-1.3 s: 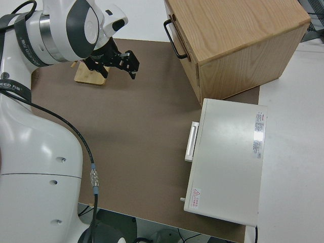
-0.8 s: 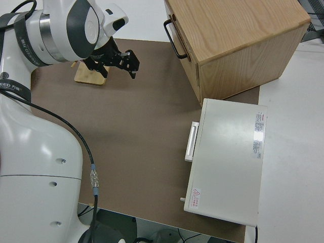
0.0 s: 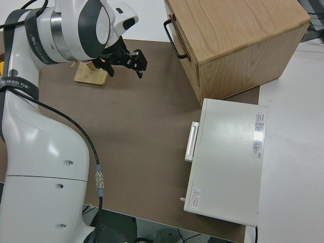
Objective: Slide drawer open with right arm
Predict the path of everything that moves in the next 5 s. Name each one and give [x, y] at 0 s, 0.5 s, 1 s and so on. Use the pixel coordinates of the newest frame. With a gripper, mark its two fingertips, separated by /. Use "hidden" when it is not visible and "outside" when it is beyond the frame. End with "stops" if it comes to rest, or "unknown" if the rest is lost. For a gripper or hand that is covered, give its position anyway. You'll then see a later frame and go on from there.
wooden drawer with black handle: [211, 34] [211, 34] [211, 34] [211, 34] [211, 34] [211, 34] [211, 34] [211, 34] [193, 41] [172, 49] [160, 54]
black robot gripper: [141, 77]/[112, 76] [146, 55]/[127, 65] [152, 32]/[141, 53] [158, 27]/[153, 49] [165, 25]/[165, 46] [171, 24]/[174, 43] [172, 28]/[174, 41] [172, 33]/[174, 38] [154, 42]/[156, 45] [131, 51]/[133, 55] [118, 56]/[120, 60]

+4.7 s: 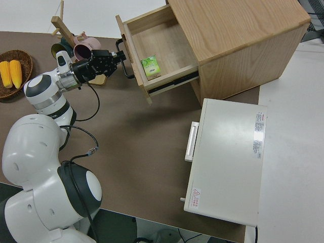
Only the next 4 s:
wooden drawer with black handle: [165, 52] [158, 55] [151, 57] stops
small green box: [151, 67] [144, 71] [136, 74] stops
black robot gripper: [124, 54]/[125, 58] [115, 57]/[117, 62] [107, 59]/[109, 66] [99, 63]/[100, 72] [92, 66]/[91, 78] [89, 70]/[83, 82] [101, 71]/[86, 77] [116, 72]/[91, 73] [136, 71]/[108, 69]

